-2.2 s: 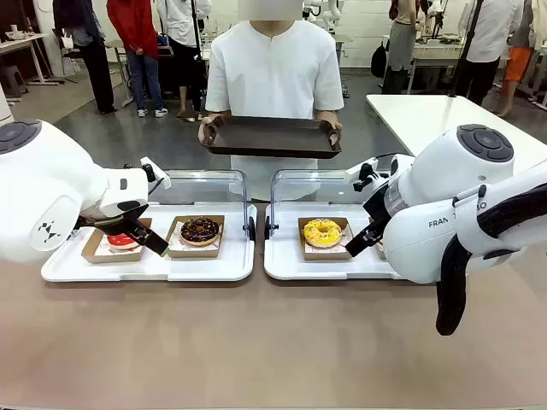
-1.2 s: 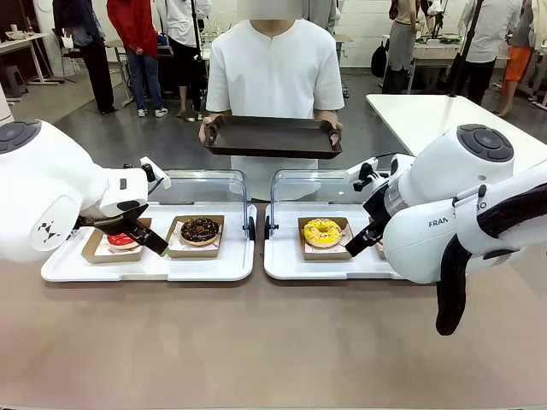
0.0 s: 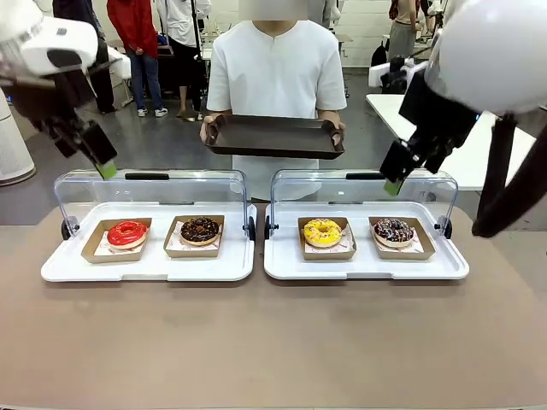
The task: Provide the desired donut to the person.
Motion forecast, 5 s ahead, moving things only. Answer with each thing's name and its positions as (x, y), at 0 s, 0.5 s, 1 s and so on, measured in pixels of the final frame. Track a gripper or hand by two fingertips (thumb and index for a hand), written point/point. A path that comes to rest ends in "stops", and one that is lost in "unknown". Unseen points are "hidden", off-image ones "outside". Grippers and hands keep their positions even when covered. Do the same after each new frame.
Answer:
hand on the left: (210, 120)/(211, 138) (210, 120)/(211, 138) (210, 120)/(210, 138) (209, 120)/(210, 138) (208, 120)/(208, 138) (208, 119)/(207, 136) (204, 109)/(199, 128) (197, 97)/(187, 119) (199, 113)/(190, 138) (201, 137)/(194, 167) (196, 139)/(191, 169)
hand on the right: (339, 127)/(334, 143) (339, 127)/(334, 143) (339, 127)/(333, 143) (338, 127)/(333, 142) (337, 126)/(332, 142) (333, 125)/(332, 141) (331, 121)/(333, 139) (334, 119)/(336, 137) (334, 118)/(336, 137) (332, 118)/(335, 136) (328, 118)/(331, 136)
robot's left gripper: (111, 181)/(77, 160) (111, 169)/(74, 150) (105, 169)/(79, 153) (50, 150)/(57, 142) outside/(2, 156) outside outside stops
robot's right gripper: (427, 175)/(389, 194) (431, 166)/(392, 185) (433, 164)/(406, 177) (507, 161)/(528, 160) (545, 172)/outside outside outside outside outside outside outside

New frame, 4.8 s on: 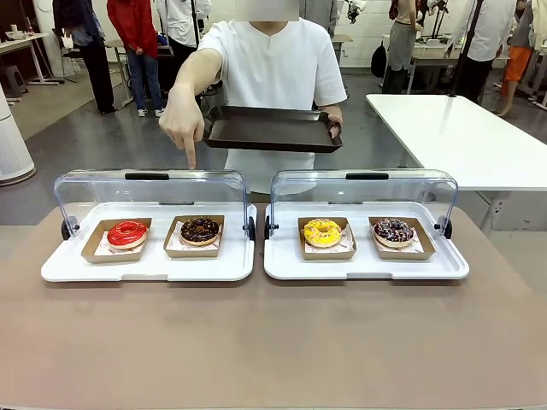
black serving tray with handles: (273, 129) (267, 132) (262, 134) (267, 132) (272, 131) stops
robot's left gripper: outside outside outside outside outside outside outside/(14, 141) (68, 187)/(92, 152) (139, 243)/(161, 207) (153, 249)/(169, 214) (156, 246)/(171, 213)

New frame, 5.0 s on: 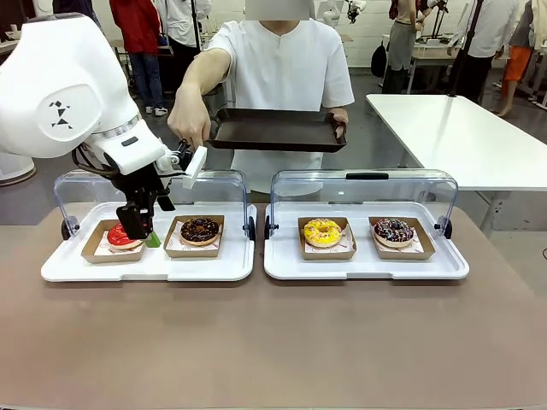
hand on the left: (206, 138)/(200, 165) (205, 139)/(200, 167) (204, 141)/(201, 169) (204, 141)/(201, 170) (205, 141)/(201, 170) (205, 138)/(201, 167) (204, 134)/(201, 161) (203, 130)/(200, 155) (206, 127)/(203, 148) (212, 125)/(207, 141) (216, 122)/(210, 136)
robot's left gripper: (156, 246)/(171, 213) (156, 249)/(171, 217) (168, 258)/(182, 236) (172, 262)/(184, 240) (172, 264)/(180, 238) (166, 261)/(172, 236) (168, 266)/(174, 241) (171, 267)/(177, 245) (175, 263)/(178, 250) (176, 259)/(177, 255) (176, 256)/(176, 256)

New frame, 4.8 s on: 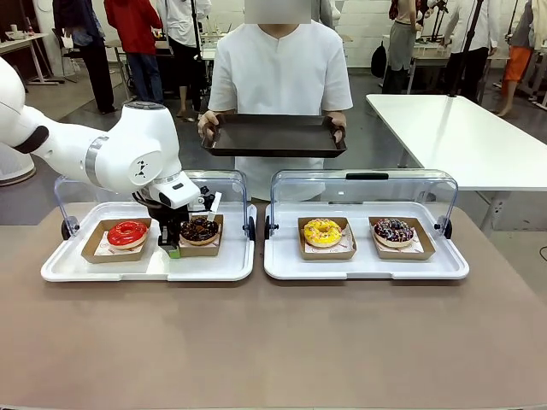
chocolate donut in a brown paper box: (196, 235) (175, 235) (153, 233) (146, 192) (152, 163) (154, 158) (154, 158) (154, 158) (159, 151) (183, 119) (207, 112)
black serving tray with handles: (274, 136) (274, 133) (273, 131) (267, 130) (264, 137) (261, 145) (259, 151) stops
hand on the left: (216, 123)/(210, 137) (216, 121)/(210, 135) (215, 119)/(209, 132) (210, 119)/(202, 131) (201, 124)/(191, 138) (195, 129)/(183, 144) (191, 133)/(178, 148) stops
hand on the right: (333, 121)/(337, 140) (334, 118)/(338, 137) (334, 116)/(338, 133) (330, 115)/(335, 132) (330, 121)/(338, 139) (330, 127)/(339, 146) (330, 132)/(339, 152) stops
robot's left gripper: (177, 257)/(177, 257) (166, 249)/(166, 249) (122, 250)/(123, 249) (107, 208)/(108, 208) (118, 171)/(118, 170) (119, 170)/(119, 170) (119, 170)/(119, 170) (119, 170)/(119, 170) (119, 170)/(119, 170) (140, 131)/(140, 130) (185, 117)/(185, 117)

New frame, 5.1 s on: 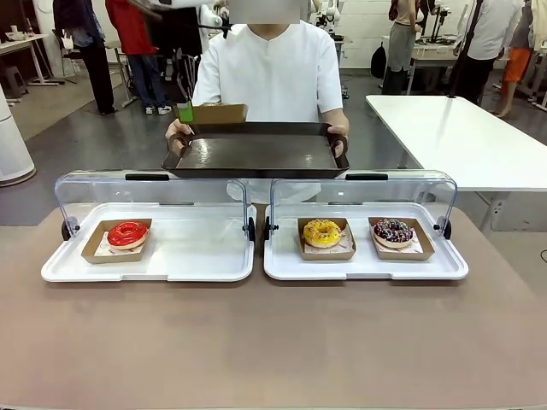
chocolate donut in a brown paper box: (212, 114) (220, 131) (225, 140) (224, 144) (224, 145) (223, 144) (222, 143) (221, 142) (226, 143) (232, 143) (237, 144)
hand on the left: (189, 132)/(178, 149) (187, 132)/(178, 149) (188, 132)/(179, 149) (187, 132)/(179, 149) (187, 131)/(179, 149) (186, 130)/(179, 148) (186, 130)/(178, 147) (186, 129)/(178, 146) (193, 130)/(185, 146) (199, 131)/(193, 147) (206, 132)/(200, 147)
hand on the right: (329, 130)/(338, 151) (329, 129)/(338, 151) (330, 130)/(338, 152) (329, 129)/(338, 151) (330, 128)/(338, 150) (329, 126)/(337, 149) (328, 125)/(336, 147) (327, 124)/(335, 146) (325, 128)/(332, 148) (323, 131)/(330, 149) (321, 135)/(327, 150)
robot's left gripper: (189, 121)/(189, 121) (200, 136)/(200, 136) (204, 147)/(204, 147) (198, 153)/(207, 140) (198, 151)/(208, 135) (197, 149)/(207, 133) (178, 148)/(194, 130) (110, 195)/(134, 169) (97, 206)/(123, 178) stops

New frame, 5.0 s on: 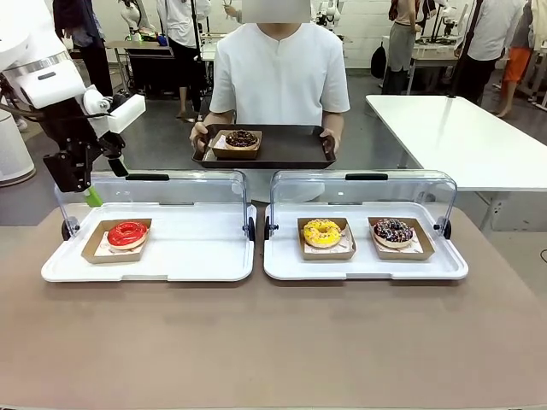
chocolate donut in a brown paper box: (237, 144) (238, 144) (236, 143) (235, 143) (233, 142) (231, 141) (228, 141) (225, 140) (222, 140) (219, 141) (216, 141)
black serving tray with handles: (264, 147) (266, 148) (264, 146) (262, 146) (260, 145) (258, 144) (255, 144) (252, 144) (249, 144) (246, 144) (243, 144)
hand on the left: (206, 132)/(200, 147) (207, 130)/(203, 148) (209, 129)/(202, 145) (209, 130)/(201, 145) (208, 128)/(199, 144) (206, 126)/(197, 143) (204, 126)/(195, 142) (203, 125)/(192, 141) (200, 125)/(189, 141) (196, 126)/(186, 142) (192, 126)/(183, 142)
hand on the right: (321, 135)/(327, 150) (322, 135)/(329, 151) (321, 133)/(327, 149) (320, 133)/(326, 149) (322, 132)/(325, 149) (330, 131)/(332, 150) (362, 135)/(370, 157) (395, 138)/(407, 164) (405, 138)/(419, 166) (399, 137)/(413, 166) (394, 136)/(407, 166)
robot's left gripper: (98, 206)/(124, 178) (61, 194)/(90, 163) outside/(18, 178) outside/(11, 195) stops
robot's right gripper: outside outside outside outside outside outside outside outside outside outside (496, 161)/(531, 167)

